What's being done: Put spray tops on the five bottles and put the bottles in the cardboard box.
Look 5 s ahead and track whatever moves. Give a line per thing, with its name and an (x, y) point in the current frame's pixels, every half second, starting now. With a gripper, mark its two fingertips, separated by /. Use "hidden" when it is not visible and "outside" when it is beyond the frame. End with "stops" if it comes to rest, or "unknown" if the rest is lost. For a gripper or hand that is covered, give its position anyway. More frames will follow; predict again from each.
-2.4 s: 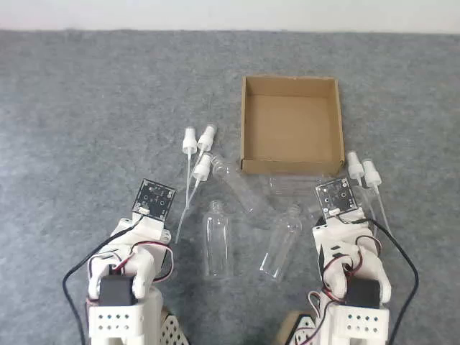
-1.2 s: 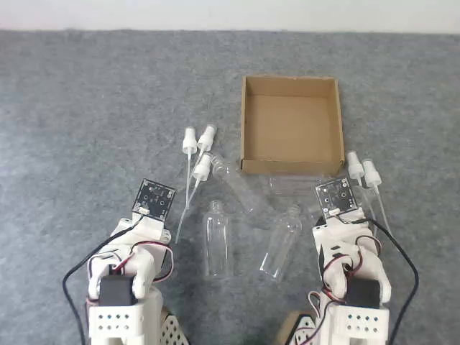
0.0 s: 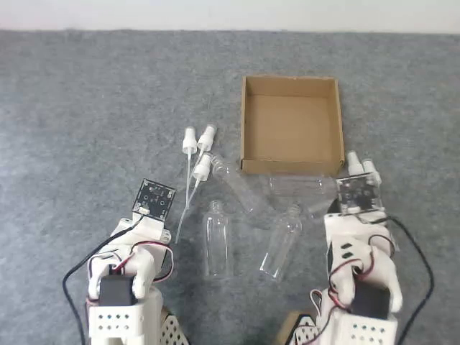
clear plastic bottle: (340, 205) (340, 205) (340, 205) (340, 205) hidden hidden (440, 169) (433, 181) (429, 187) stops
left gripper: (149, 227)/(160, 230) (149, 227)/(160, 230) (149, 227)/(160, 230) (149, 227)/(160, 230) (149, 227)/(160, 230) (149, 227)/(160, 230) (149, 227)/(160, 230) (144, 227)/(157, 230) (129, 205)/(150, 211) (139, 152)/(169, 157) (159, 125)/(187, 127)
right gripper: (336, 200)/(349, 199) (349, 173)/(365, 175) (336, 188)/(355, 206) (335, 196)/(349, 215) (351, 188)/(368, 201) (367, 181)/(388, 187) (418, 176)/(441, 173) (429, 188)/(451, 180) (427, 194)/(448, 185) stops

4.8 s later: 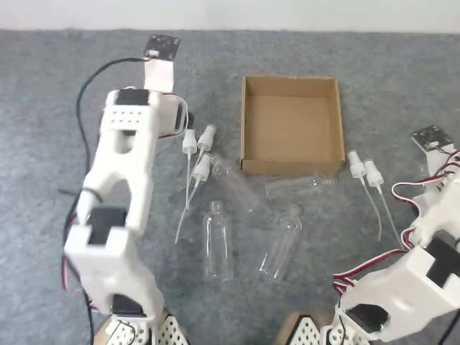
clear plastic bottle: (429, 187) (429, 187) (430, 188) (428, 189) (421, 191) (415, 192) (409, 187) (404, 180) (276, 165) (203, 192) (193, 205)
white spray top: (189, 155) (188, 157) (176, 160) (167, 162) hidden hidden hidden hidden (110, 106) (113, 97) (147, 99)
left gripper: (155, 117)/(190, 120) (163, 134)/(184, 136) (164, 139)/(180, 140) (162, 147)/(176, 149) (156, 165)/(170, 167) (150, 182)/(164, 184) (145, 172)/(161, 173) (140, 152)/(158, 151) (98, 86)/(121, 84) (90, 62)/(114, 58) (130, 66)/(150, 63)
right gripper: (426, 194)/(448, 185) (426, 194)/(448, 185) (427, 196)/(449, 186) (423, 197)/(447, 186) (413, 196)/(436, 185) (402, 196)/(426, 184) (401, 180)/(425, 170) (402, 158)/(427, 152) (258, 159)/(283, 144) (184, 192)/(211, 169) (173, 205)/(202, 182)

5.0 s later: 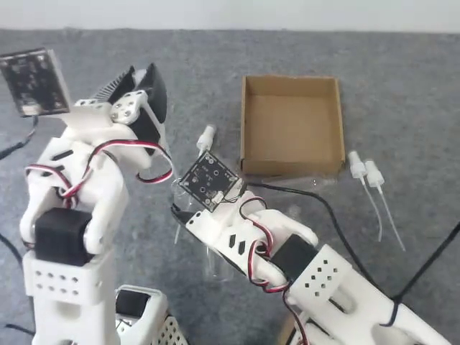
clear plastic bottle: (193, 206) (204, 194) (212, 187) (215, 186) (218, 183) (218, 184) (218, 185) (234, 167) (227, 141) (219, 146) (231, 144)
white spray top: (149, 99) (171, 125) (188, 142) (195, 146) (202, 149) (210, 154) (211, 156) (228, 135) (221, 108) (219, 117) (234, 117)
left gripper: (132, 66)/(152, 63) (158, 95)/(178, 96) (177, 116)/(195, 119) (182, 124)/(202, 128) (173, 115)/(199, 118) (163, 106)/(192, 108) (155, 122)/(183, 125) (155, 148)/(184, 151) (185, 173)/(215, 179) (193, 177)/(223, 184) (182, 170)/(210, 176)
right gripper: (172, 206)/(201, 183) (179, 195)/(203, 168) (187, 189)/(206, 161) (194, 188)/(213, 163) (195, 177)/(223, 155) (194, 172)/(223, 155) (195, 174)/(224, 158) (210, 153)/(241, 141) (204, 129)/(237, 118) (196, 131)/(231, 119) (209, 125)/(244, 115)

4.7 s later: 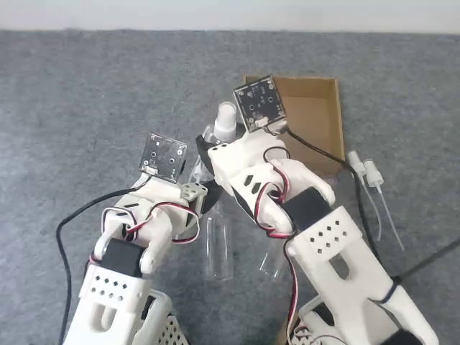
clear plastic bottle: (221, 156) (238, 136) (254, 117) (270, 97) (270, 97) (270, 97) hidden hidden hidden hidden (270, 93)
white spray top: (225, 129) (239, 109) (254, 89) (268, 69) (268, 69) (268, 69) hidden hidden hidden hidden (271, 68)
left gripper: (191, 175)/(220, 181) (176, 166)/(204, 172) (161, 158)/(187, 162) (145, 150)/(171, 153) stops
right gripper: (198, 137)/(234, 126) (217, 117)/(251, 109) (235, 97)/(267, 91) (253, 78)/(283, 74) (253, 78)/(283, 74) (253, 78)/(283, 74) (252, 76)/(286, 72) (252, 72)/(289, 68) (253, 57)/(289, 53) (275, 57)/(310, 54) (338, 93)/(370, 86)

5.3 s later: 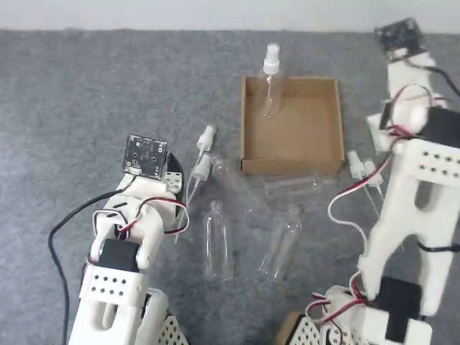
white spray top: (379, 189) (379, 189) hidden (401, 171) hidden hidden (194, 162) (181, 164) (168, 166) stops
left gripper: (145, 150)/(171, 153) (144, 150)/(170, 153) (144, 150)/(170, 153) (141, 150)/(167, 153) (136, 145)/(147, 145) (136, 144)/(142, 144) stops
right gripper: (383, 124)/(413, 114) (369, 160)/(394, 149) (365, 171)/(382, 164) (386, 158)/(401, 154) (268, 137)/(282, 132) (215, 139)/(229, 136) (203, 144)/(219, 143) (261, 137)/(279, 132) (318, 129)/(339, 121) (359, 153)/(380, 145) (349, 162)/(369, 156)

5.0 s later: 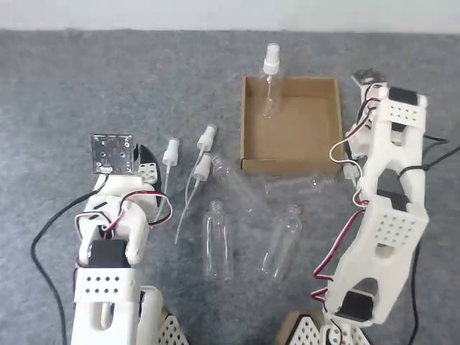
white spray top: (355, 183) (355, 183) (354, 183) (354, 183) (354, 183) (354, 183) hidden hidden hidden (361, 167) hidden
right gripper: (349, 162)/(369, 156) (349, 162)/(368, 157) (348, 161)/(364, 157) (350, 161)/(364, 157) (365, 162)/(382, 156) (371, 167)/(390, 160) (342, 185)/(363, 175) (340, 183)/(358, 173) (351, 177)/(364, 169) (356, 168)/(369, 160) (348, 162)/(361, 155)

